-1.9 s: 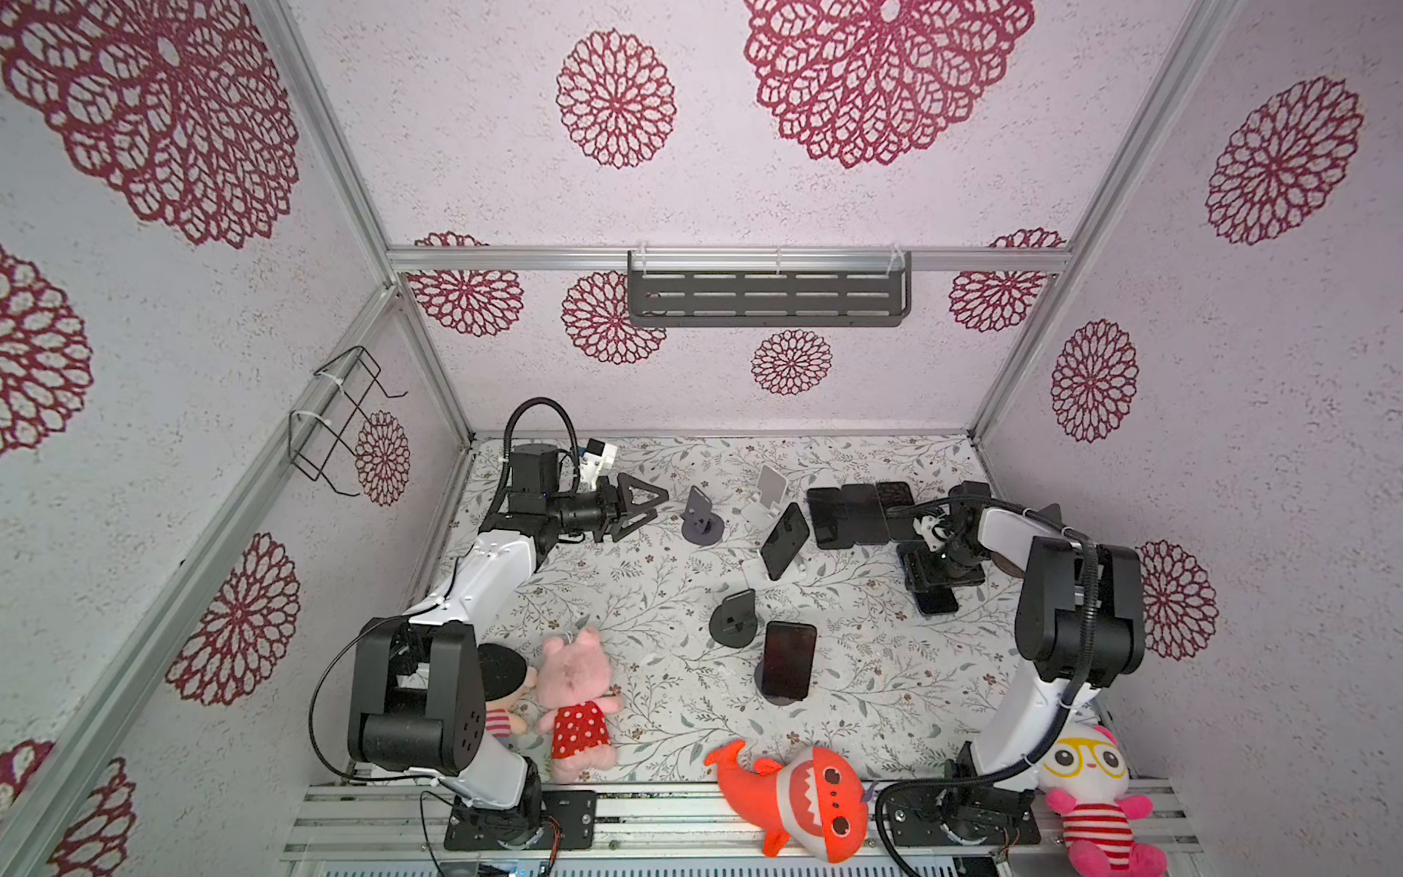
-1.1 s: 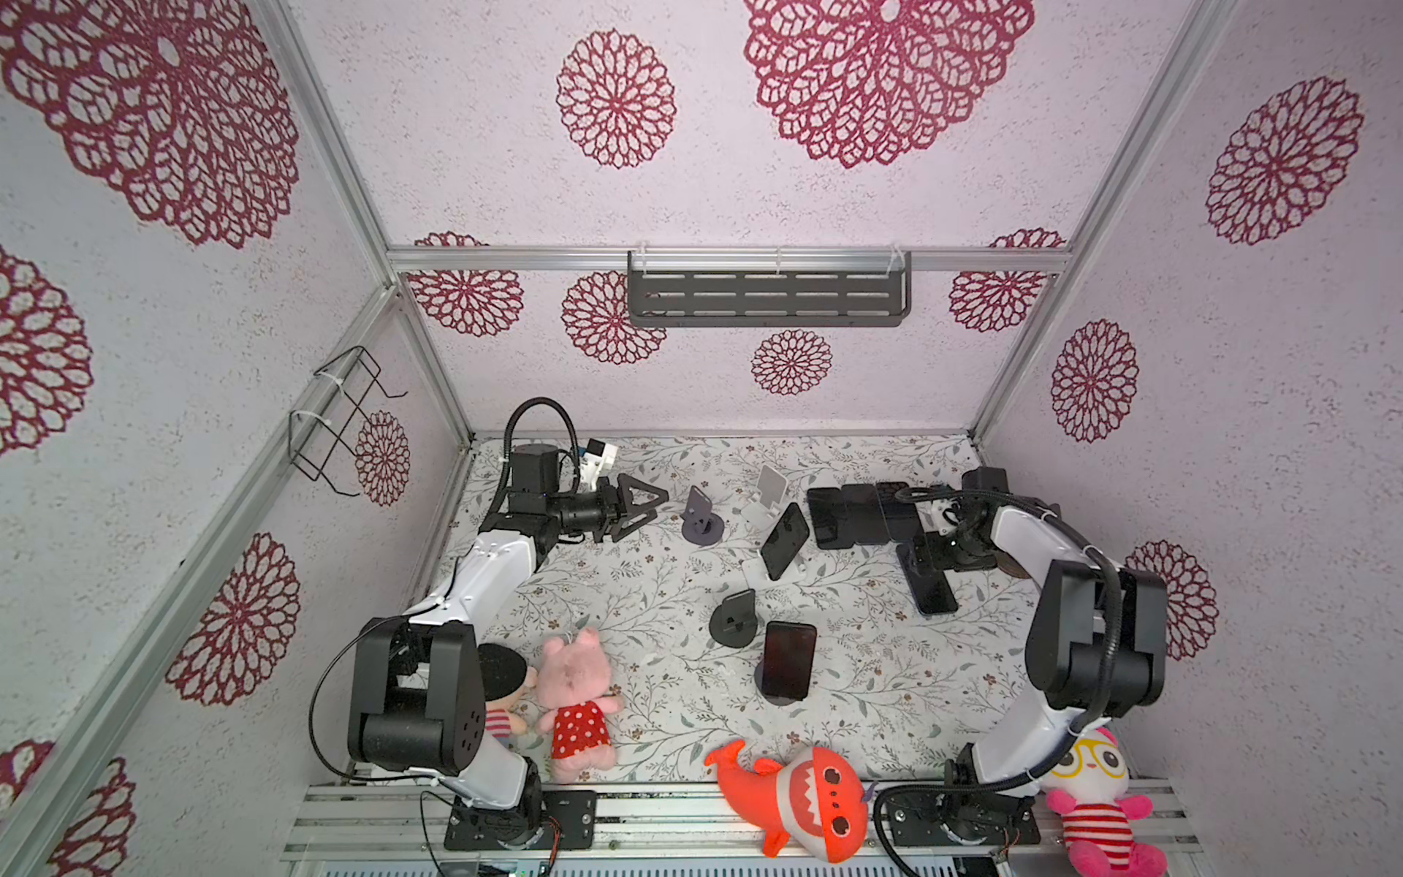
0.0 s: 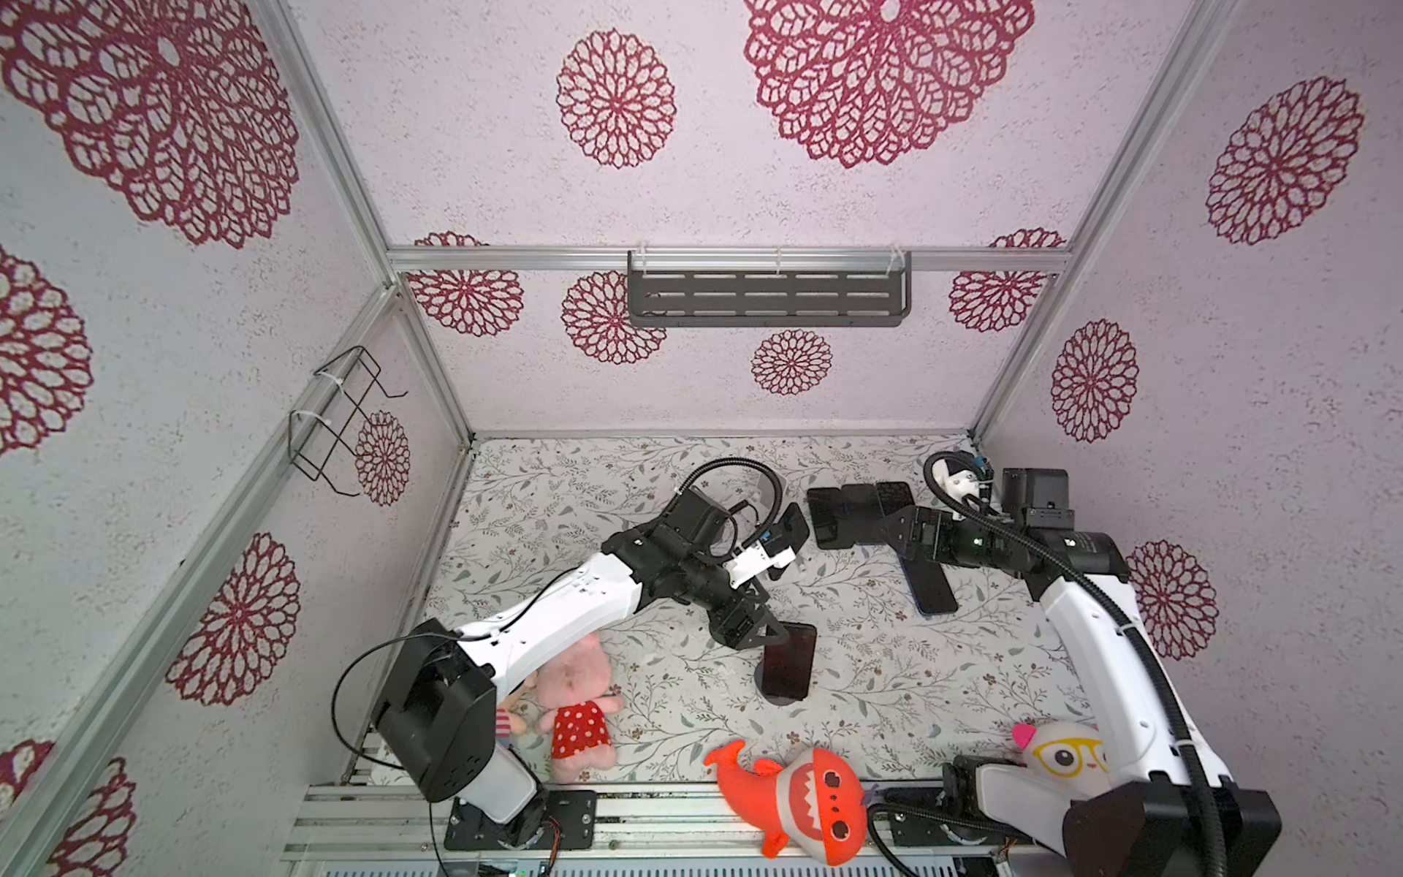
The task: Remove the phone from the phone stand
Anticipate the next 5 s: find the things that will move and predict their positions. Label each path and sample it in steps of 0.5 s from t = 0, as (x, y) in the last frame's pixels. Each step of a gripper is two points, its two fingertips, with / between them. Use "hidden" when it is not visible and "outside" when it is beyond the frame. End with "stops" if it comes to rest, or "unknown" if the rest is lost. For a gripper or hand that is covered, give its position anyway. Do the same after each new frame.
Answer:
black smartphone: (787, 660) (787, 660) (788, 658) (791, 654) (789, 623) (778, 553) (743, 526) (738, 527) stops
left gripper: (787, 634)/(761, 642) (789, 636)/(767, 645) (787, 635)/(773, 643) (787, 631)/(778, 638) (782, 599)/(774, 606) (763, 531)/(756, 537) (719, 506)/(715, 513) (714, 509)/(709, 516) (709, 512)/(703, 520) stops
right gripper: (897, 522)/(899, 548) (892, 528)/(894, 555) (891, 530)/(894, 556) (890, 535)/(892, 559) (884, 532)/(887, 557) (870, 520)/(873, 546) (794, 533)/(811, 561) (763, 531)/(780, 558) (733, 529)/(749, 555) (713, 530)/(727, 552) (719, 535)/(727, 549)

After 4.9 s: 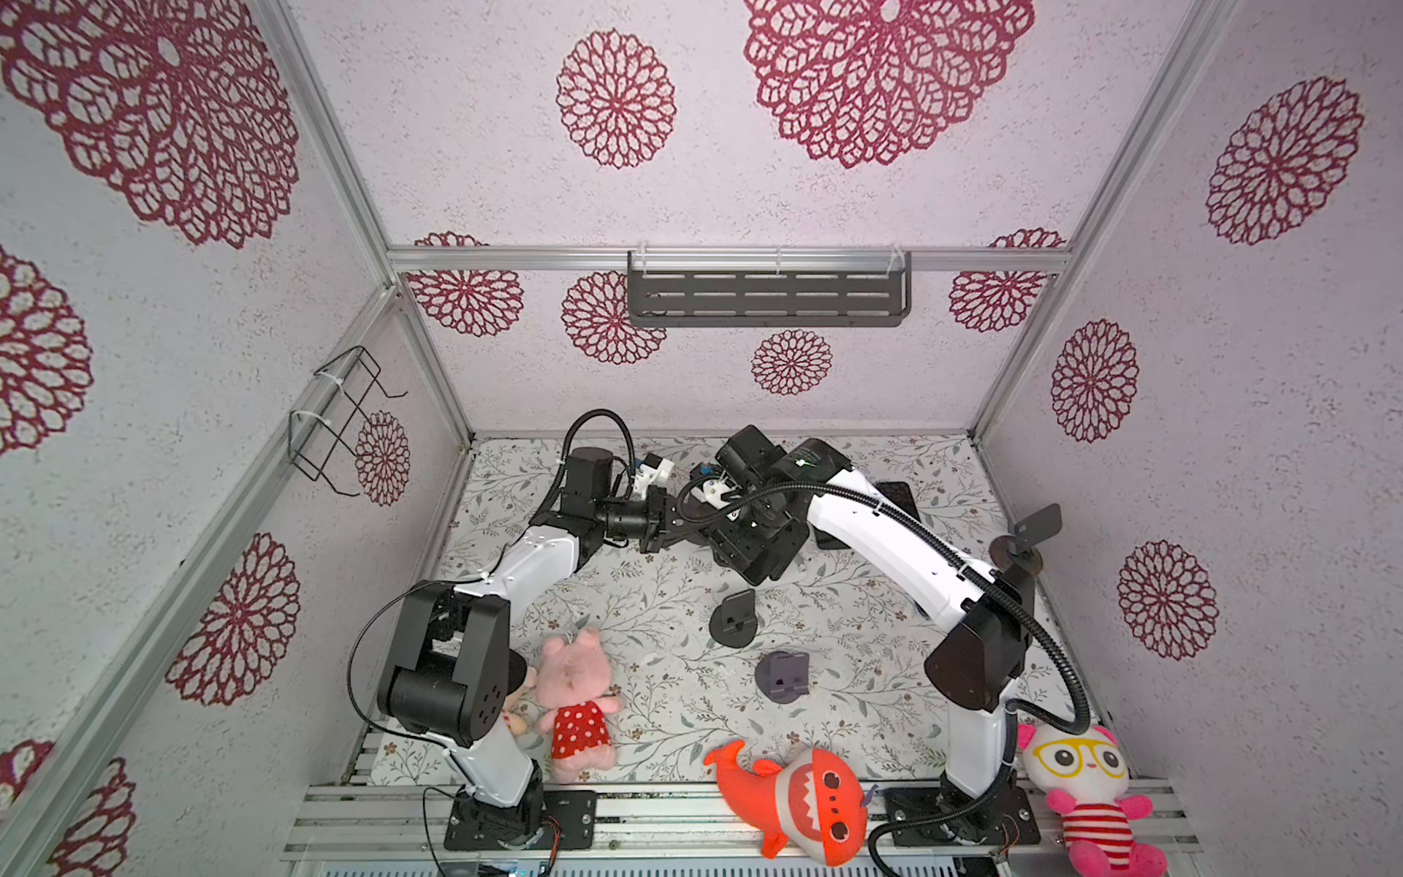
black smartphone: (730, 531) (741, 533) (825, 560) (910, 588) (893, 589) stops
left gripper: (708, 515)/(701, 524) (712, 502)/(699, 528) (706, 499)/(693, 523) (699, 496)/(686, 517) stops
right gripper: (717, 535)/(726, 548) (726, 537)/(734, 550) (812, 557)/(822, 569) (899, 577)/(910, 588) (889, 578)/(900, 587) (886, 575)/(897, 584) (884, 573)/(904, 583) (883, 572)/(905, 583) (889, 562)/(909, 575) (919, 531)/(924, 555) (912, 545)/(921, 573)

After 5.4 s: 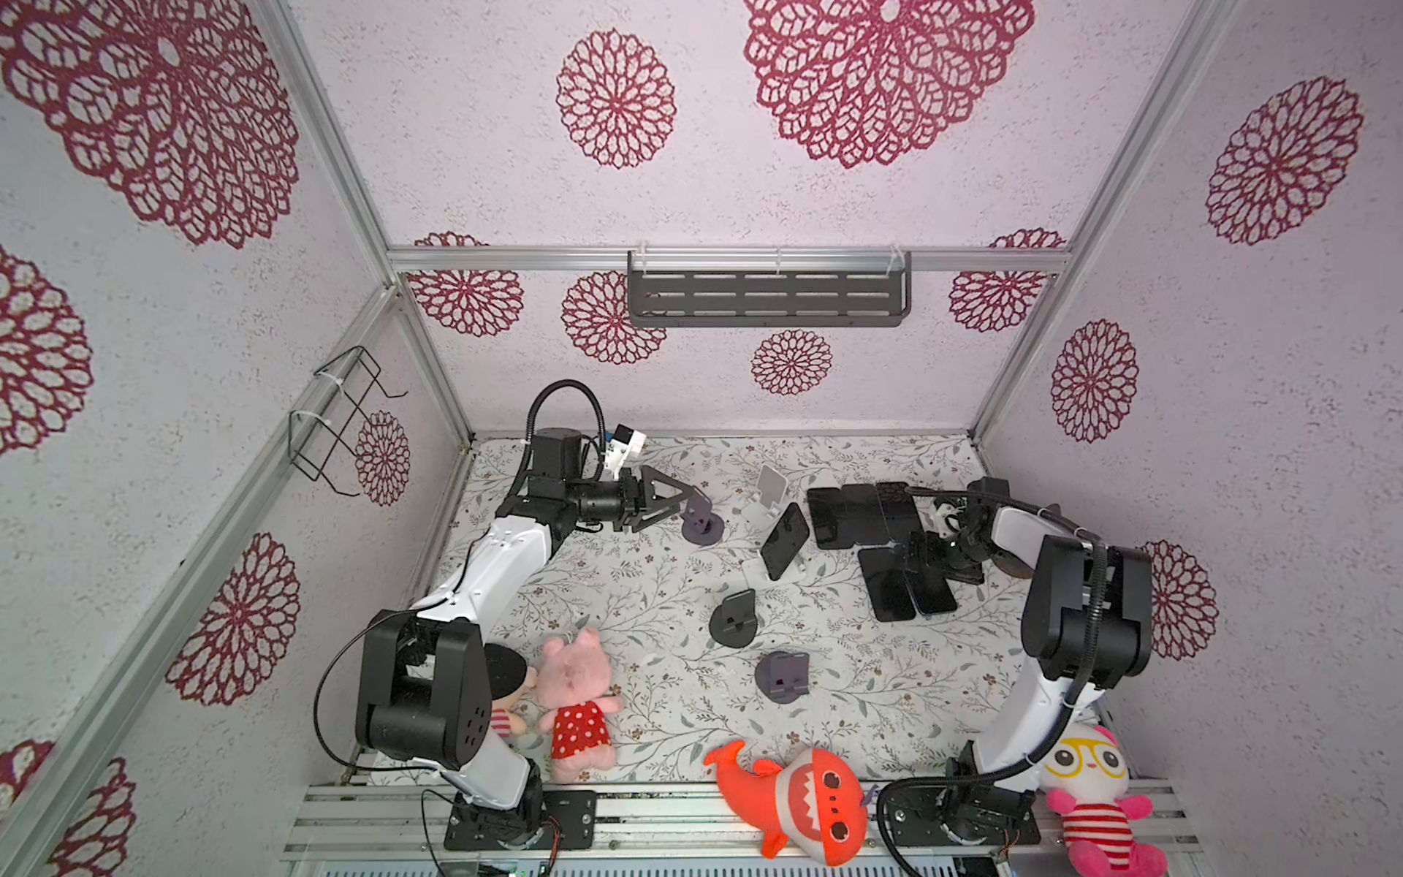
black smartphone: (783, 539) (783, 539) (783, 539) (783, 539) (783, 539) (783, 539) (783, 539) (783, 539) (781, 539) (771, 514) (756, 502)
left gripper: (695, 489)/(682, 511) (693, 493)/(680, 511) (756, 489)/(745, 502) (777, 509)/(760, 527) (793, 523)/(770, 544) (790, 520)/(768, 542) (795, 524)/(773, 545) (800, 528)/(778, 548) (799, 527)/(783, 542) (791, 493)/(780, 504) (778, 474)/(769, 482)
right gripper: (912, 548)/(923, 574) (916, 531)/(923, 555) (894, 535)/(899, 561) (886, 553)/(895, 580) (869, 563)/(883, 590) (846, 557)/(867, 586) (855, 559)/(871, 587) (864, 561)/(875, 588) (857, 563)/(872, 588) (825, 551)/(844, 575) (780, 535)/(798, 559)

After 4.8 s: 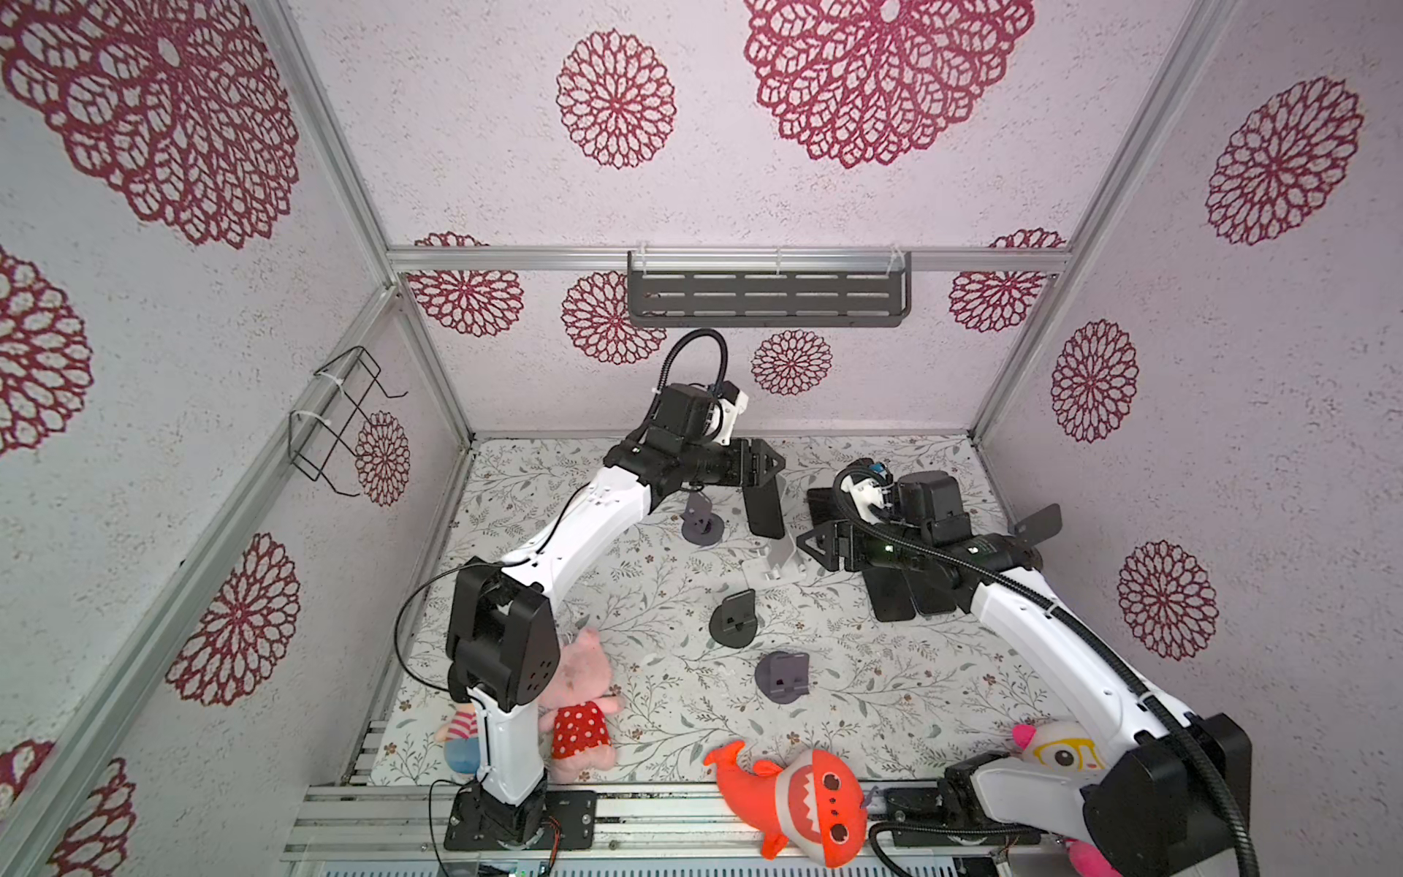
black smartphone: (761, 489) (754, 505) (751, 509) (755, 506) (772, 498) (752, 500) (742, 500) (740, 499) (737, 503) (738, 515) (737, 524)
left gripper: (785, 460)/(776, 469) (776, 475)/(768, 484) (772, 476)/(762, 488) (756, 468)/(744, 491) (731, 465)/(712, 488) (734, 465)/(720, 483) (735, 468)/(724, 479) (733, 467)/(722, 478) (729, 473)/(719, 485) (731, 487)/(722, 498) (732, 500)/(723, 511)
right gripper: (796, 539)/(818, 563) (774, 532)/(788, 554) (765, 528)/(773, 546) (769, 523)/(776, 536) (785, 510)/(792, 522) (775, 506)/(781, 524) (761, 506)/(766, 522) (763, 496)/(769, 510) (791, 494)/(804, 517) (780, 507)/(794, 534) (755, 519)/(763, 544)

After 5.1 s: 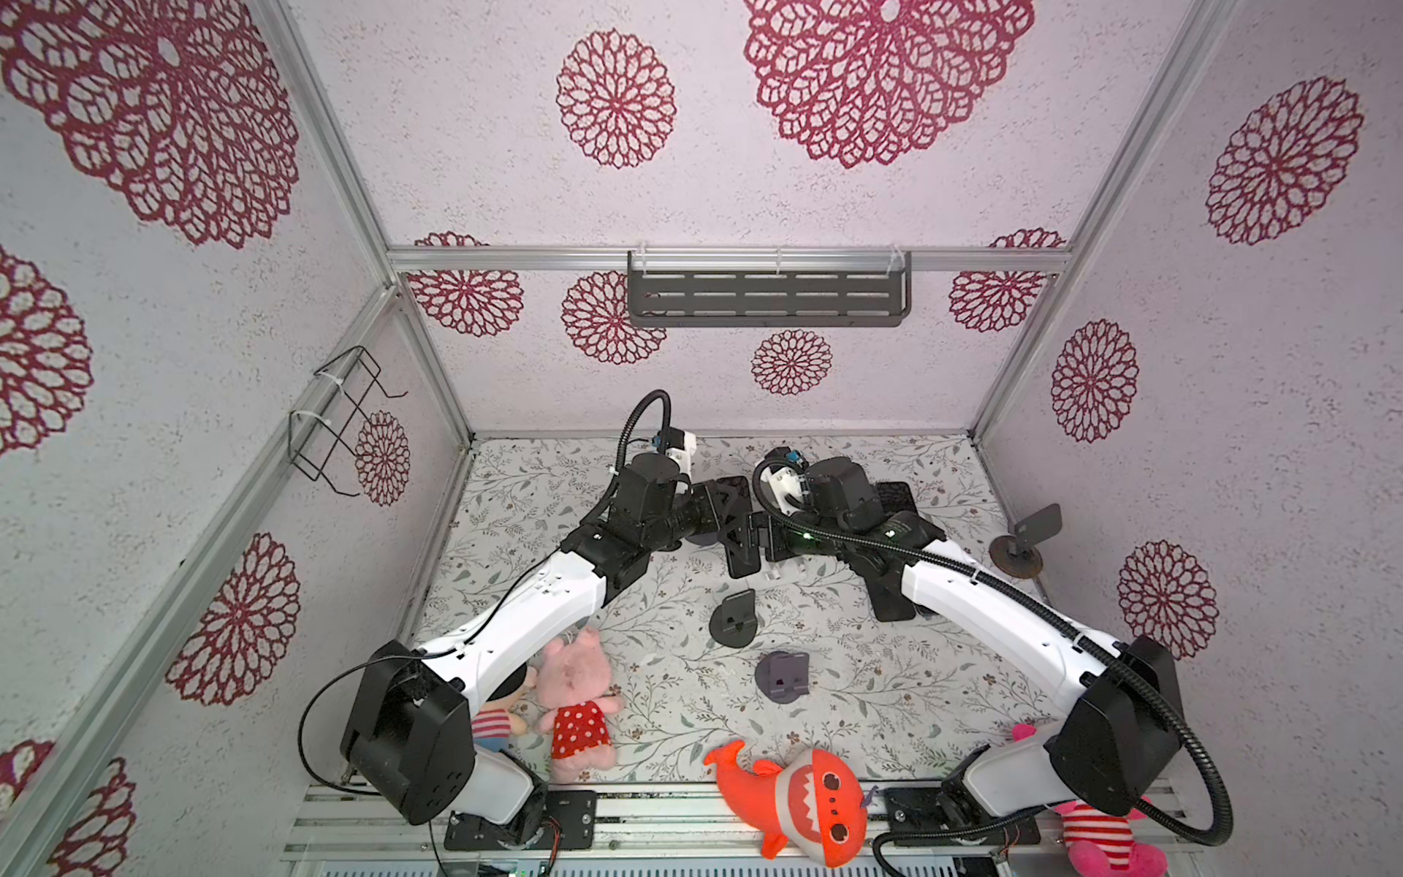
black smartphone: (737, 526) (737, 528) (743, 531) (780, 536) (840, 544) (855, 573) (846, 584) stops
left gripper: (732, 502)/(723, 513) (733, 502)/(723, 514) (735, 491)/(720, 513) (693, 460)/(678, 493) (599, 437)/(598, 467) (566, 458)/(566, 486) stops
right gripper: (750, 522)/(756, 546) (743, 526)/(749, 544) (745, 530)/(749, 543) (773, 532)/(778, 545) (829, 536)/(836, 549) (845, 562)/(855, 572) (841, 573)/(852, 582) (839, 577)/(851, 585) (836, 577)/(856, 585) (834, 573)/(857, 584) (819, 560)/(838, 576)

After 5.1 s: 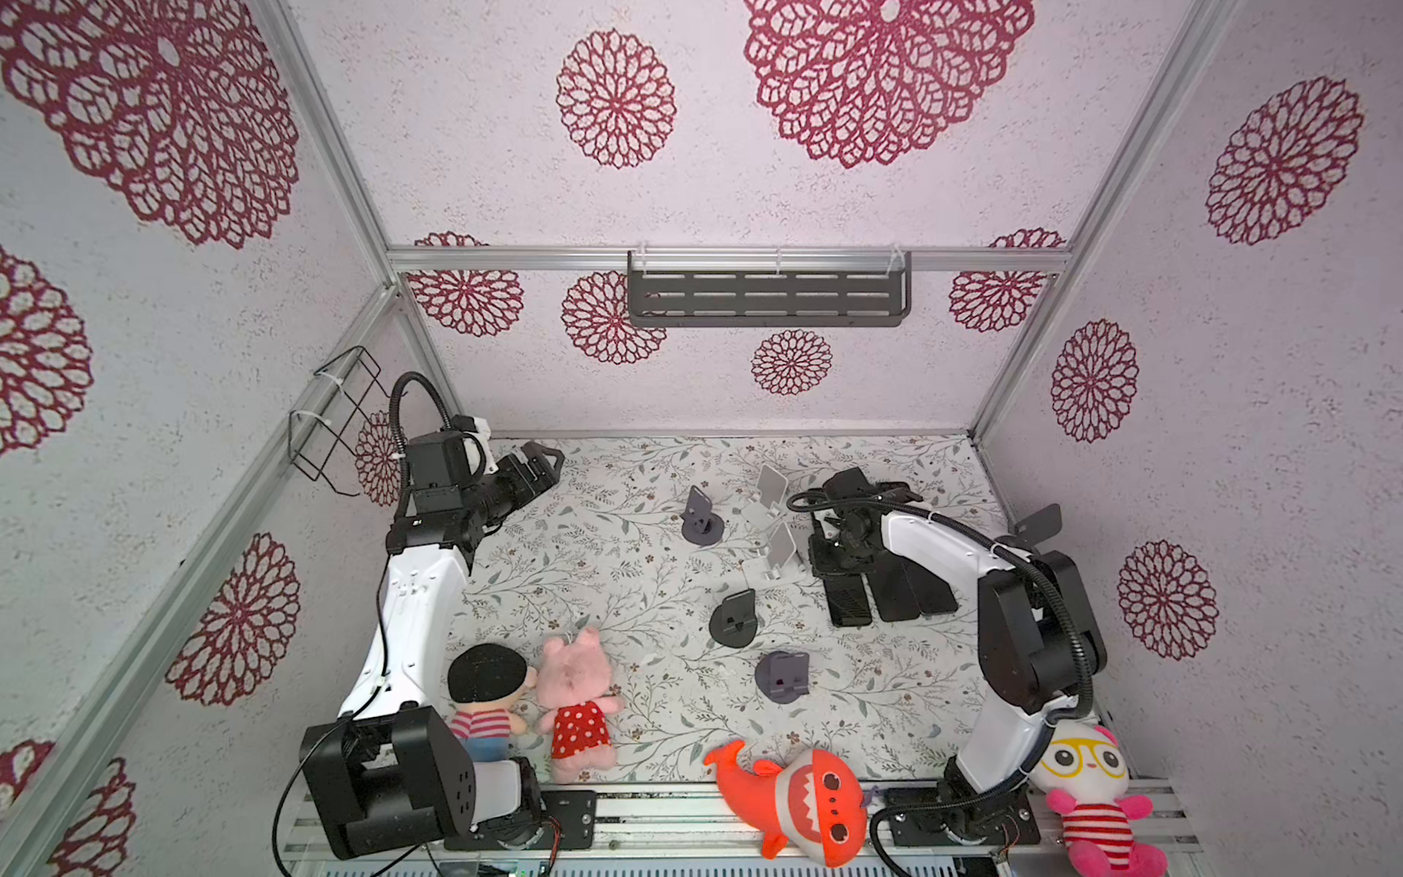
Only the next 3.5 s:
left gripper: (561, 454)/(557, 480) (559, 454)/(557, 480) (559, 454)/(557, 480) (558, 457)/(555, 483) (546, 504)/(560, 537) (542, 547)/(558, 582) stops
right gripper: (816, 557)/(833, 574) (813, 573)/(826, 593) (811, 559)/(824, 580) (818, 533)/(828, 556) (854, 549)/(859, 580) (860, 570)/(868, 603) (867, 576)/(874, 607) (878, 574)/(883, 605)

